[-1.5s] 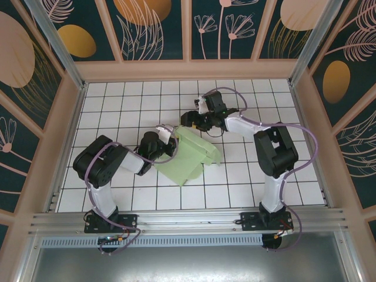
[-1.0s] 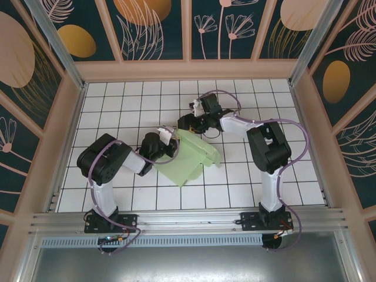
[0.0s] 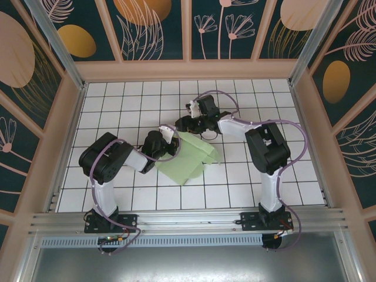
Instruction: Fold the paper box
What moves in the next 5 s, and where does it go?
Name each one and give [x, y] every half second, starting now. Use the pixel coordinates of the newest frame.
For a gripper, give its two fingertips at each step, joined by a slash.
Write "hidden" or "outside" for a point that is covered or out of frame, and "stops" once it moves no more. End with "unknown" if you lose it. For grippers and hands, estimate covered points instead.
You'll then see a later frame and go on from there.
light green paper box: [187, 156] [189, 147] [191, 138] [193, 130] stops
robot's left gripper: [179, 137]/[179, 137] [178, 137]/[179, 137] [183, 128]/[183, 128] [185, 121]/[185, 121] [187, 118]/[187, 118] [187, 118]/[187, 118] [185, 118]/[185, 118] [184, 120]/[184, 120] stops
robot's right gripper: [175, 129]/[182, 130] [192, 118]/[202, 121] [236, 111]/[245, 118] [228, 126]/[234, 132] [214, 121]/[218, 125] [206, 119]/[207, 121] [208, 122]/[208, 122] [210, 124]/[210, 124] [208, 122]/[210, 126] stops

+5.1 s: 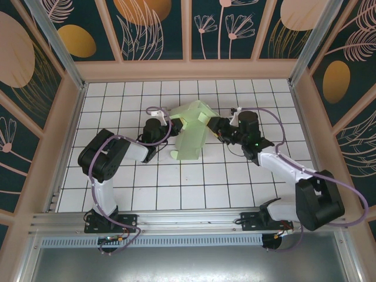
robot's left gripper: [181, 120]/[181, 120] [176, 122]/[177, 122] [171, 118]/[172, 118] [171, 118]/[171, 118] [171, 119]/[171, 119] [171, 120]/[171, 119] [174, 123]/[174, 123] [180, 121]/[180, 121] stops
robot's right gripper: [206, 123]/[210, 128] [200, 100]/[210, 106] [182, 100]/[192, 103] [185, 104]/[187, 105] [184, 104]/[187, 105] [182, 103]/[188, 106] [204, 94]/[216, 97] [217, 104]/[225, 106] [200, 115]/[209, 113] [197, 120]/[203, 117] [198, 118]/[204, 115]

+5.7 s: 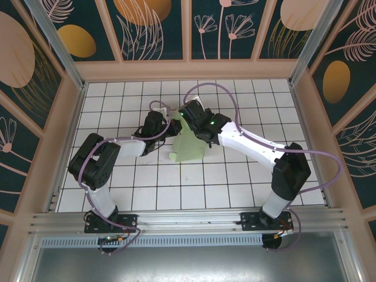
robot's right gripper: [202, 117]/[204, 115] [202, 118]/[205, 116] [204, 117]/[205, 116] [206, 116]/[206, 116] [205, 119]/[208, 117] [205, 119]/[211, 115] [195, 117]/[214, 110] [209, 108]/[224, 106] [209, 120]/[216, 116] [205, 119]/[212, 115] [206, 114]/[214, 110]

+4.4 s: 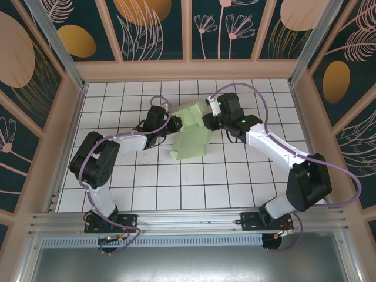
light green paper box: [192, 130] [192, 131] [192, 130] [192, 131] [193, 131] [193, 131] [193, 132] [192, 131] [191, 131] [184, 137] [176, 145]
robot's left gripper: [181, 122]/[181, 122] [182, 123]/[183, 123] [182, 123]/[182, 123] [179, 123]/[180, 123] [179, 124]/[179, 124] [178, 126]/[178, 126] [178, 126]/[178, 126] [179, 125]/[180, 125] [182, 124]/[183, 124] [178, 124]/[179, 124] [166, 124]/[166, 124]
robot's right gripper: [206, 118]/[213, 115] [206, 114]/[215, 110] [203, 118]/[209, 115] [200, 117]/[206, 113] [202, 116]/[206, 113] [204, 116]/[204, 116] [204, 116]/[205, 115] [198, 119]/[207, 113] [189, 117]/[208, 108] [205, 106]/[226, 103] [212, 114]/[231, 114]

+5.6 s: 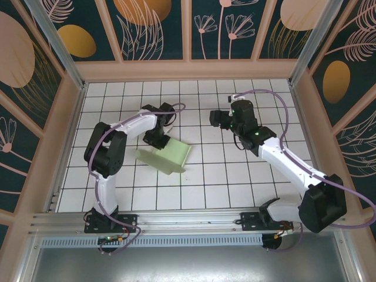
light green paper box: [166, 155] [169, 151] [172, 150] [171, 148] [169, 141] [168, 137] [167, 137] [169, 138] [172, 140] [176, 143] [178, 145]
robot's left gripper: [157, 148]/[157, 148] [157, 140]/[164, 144] [149, 114]/[167, 120] [103, 133]/[126, 127] [103, 142]/[126, 135] [119, 135]/[139, 130] [125, 148]/[142, 140] [137, 151]/[148, 144] [151, 130]/[154, 129] [180, 125]/[183, 124] [157, 112]/[169, 109]
robot's right gripper: [214, 113]/[233, 113] [217, 112]/[235, 113] [211, 117]/[228, 117] [179, 132]/[195, 125] [176, 131]/[192, 125] [207, 126]/[224, 125] [186, 131]/[201, 126] [174, 124]/[187, 120] [200, 122]/[215, 120] [214, 129]/[230, 129] [203, 142]/[218, 139]

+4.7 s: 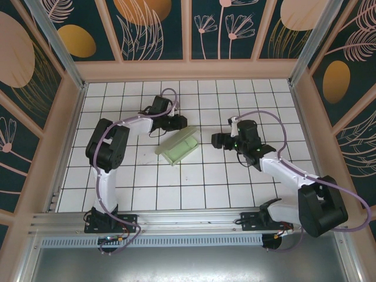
robot's left gripper: [182, 125]/[186, 124] [139, 122]/[156, 116] [137, 163]/[149, 154] [153, 169]/[163, 161] [161, 159]/[168, 152] [165, 157]/[170, 151] stops
robot's right gripper: [214, 137]/[229, 136] [194, 137]/[207, 133] [184, 124]/[198, 120] [182, 124]/[196, 120] [183, 127]/[196, 123] [189, 128]/[195, 126] [187, 131]/[192, 129] [191, 134]/[197, 132] [190, 134]/[195, 133] [190, 136]/[194, 135] [191, 135]/[192, 134]

